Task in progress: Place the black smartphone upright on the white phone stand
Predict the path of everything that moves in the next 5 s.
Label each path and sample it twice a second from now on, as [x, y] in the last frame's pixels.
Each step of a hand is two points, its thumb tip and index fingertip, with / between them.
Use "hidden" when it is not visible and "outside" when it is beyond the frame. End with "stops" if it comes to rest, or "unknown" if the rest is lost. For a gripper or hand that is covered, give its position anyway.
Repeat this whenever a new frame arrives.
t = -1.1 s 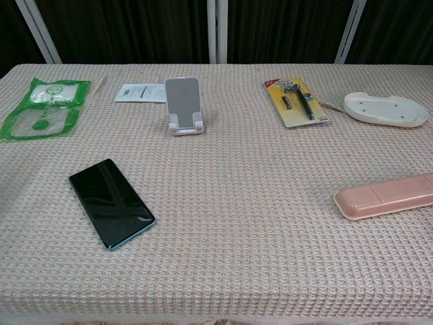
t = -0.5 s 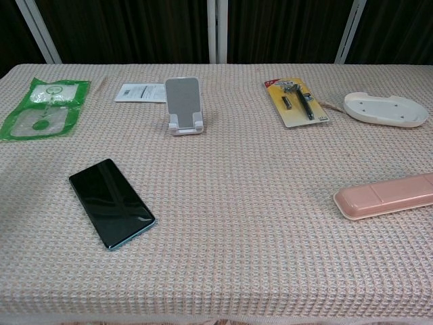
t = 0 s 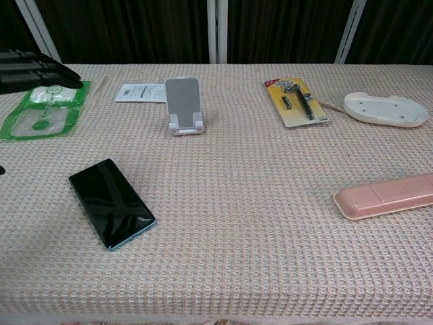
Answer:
black smartphone: [112, 203] [112, 203] [112, 203] [112, 203] [111, 204] [106, 206] [107, 205] [111, 198] [111, 194] [104, 145] [130, 51]
silver and black robot hand: [3, 171]/[81, 85] [58, 204]/[151, 163] [66, 209]/[153, 171] [72, 211]/[150, 177] [73, 212]/[135, 185] [74, 213]/[128, 188] [76, 209]/[128, 185] [81, 203]/[131, 177] [82, 200]/[131, 173] [74, 148]/[127, 124] [92, 38]/[150, 26]

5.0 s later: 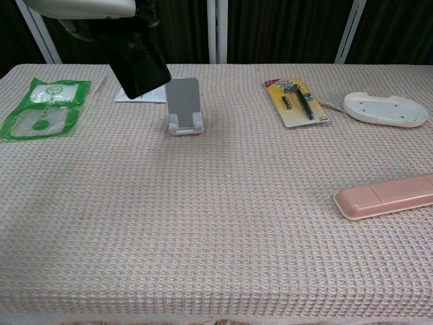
black smartphone: [130, 51] [167, 56] [174, 65] [178, 73] [182, 78] [183, 81] stops
silver and black robot hand: [92, 38]/[150, 26] [141, 46]/[191, 51] [149, 64]/[199, 72] [155, 74]/[204, 81] [159, 79]/[207, 85] [160, 81]/[208, 87] [157, 83]/[214, 90] [152, 83]/[223, 93] [141, 81]/[223, 88] [99, 69]/[163, 45] outside

